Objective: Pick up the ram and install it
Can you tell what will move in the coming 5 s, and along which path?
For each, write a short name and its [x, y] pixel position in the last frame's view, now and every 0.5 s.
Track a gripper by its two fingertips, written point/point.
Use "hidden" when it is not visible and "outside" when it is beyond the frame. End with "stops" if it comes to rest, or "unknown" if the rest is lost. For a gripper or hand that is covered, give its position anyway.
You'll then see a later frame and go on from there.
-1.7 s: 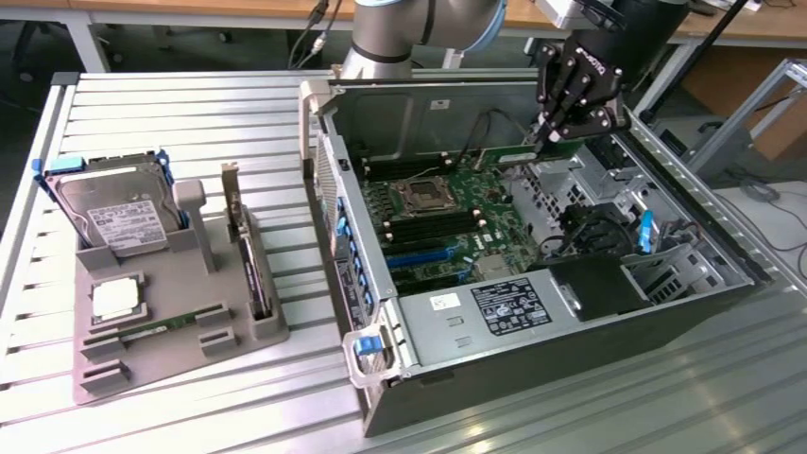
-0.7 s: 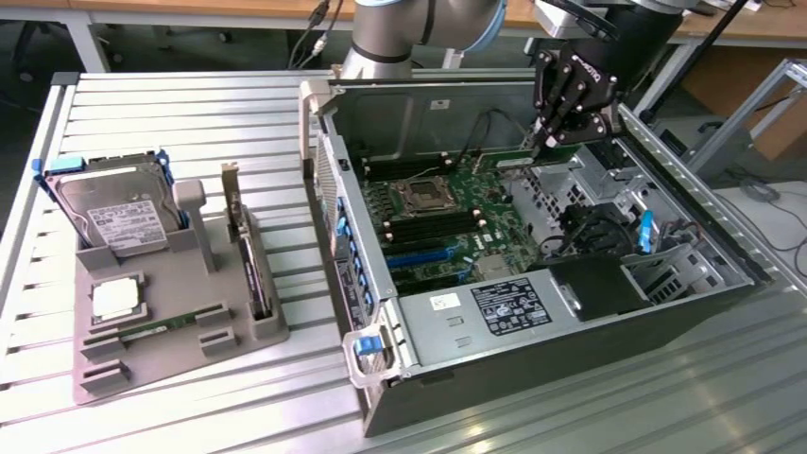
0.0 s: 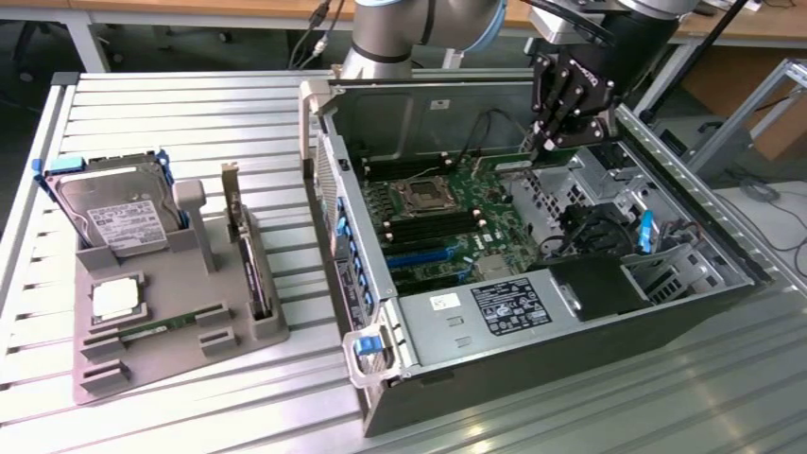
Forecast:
green RAM stick: [526, 161] [524, 164] [522, 166] [520, 170] [519, 172] [518, 175] [516, 178] [514, 182] [513, 185] stops
gripper: [536, 156]/[537, 157] [535, 158]/[536, 159] [533, 160]/[534, 161] [532, 163]/[533, 164] [530, 166]/[531, 168] [529, 169]/[529, 170] [527, 172]/[528, 173] [525, 175]/[526, 177] [524, 178]/[524, 179] [522, 181]/[523, 182] [520, 184]/[521, 185]

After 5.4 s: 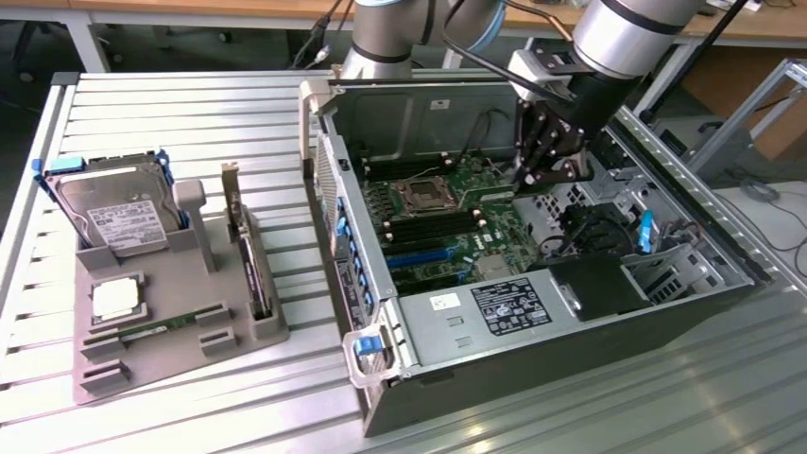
green RAM stick: [508, 192] [506, 194] [505, 197] [503, 201] [502, 203] [501, 206] [499, 209] [498, 212] [496, 215] stops
gripper: [519, 186]/[520, 188] [517, 189]/[518, 191] [516, 192]/[517, 193] [514, 195]/[515, 196] [512, 198]/[513, 200] [511, 201]/[512, 202] [509, 204]/[510, 205] [508, 206]/[509, 208] [507, 209]/[507, 210] stops

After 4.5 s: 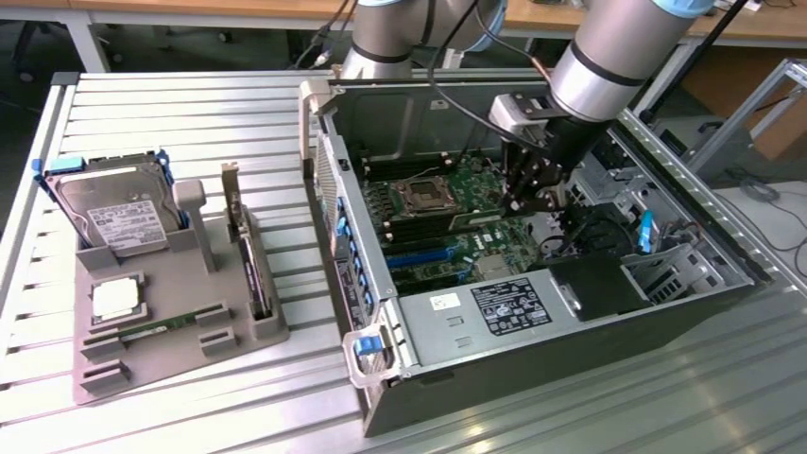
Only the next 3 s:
green RAM stick: [496, 217] [494, 219] [493, 222] [491, 224] [490, 226] stops
gripper: [505, 211]/[506, 213] [504, 213]/[505, 215] [503, 216]/[503, 217] [501, 219]/[502, 220] [500, 221]/[500, 223] [498, 224]/[499, 226] [496, 227]/[497, 228]

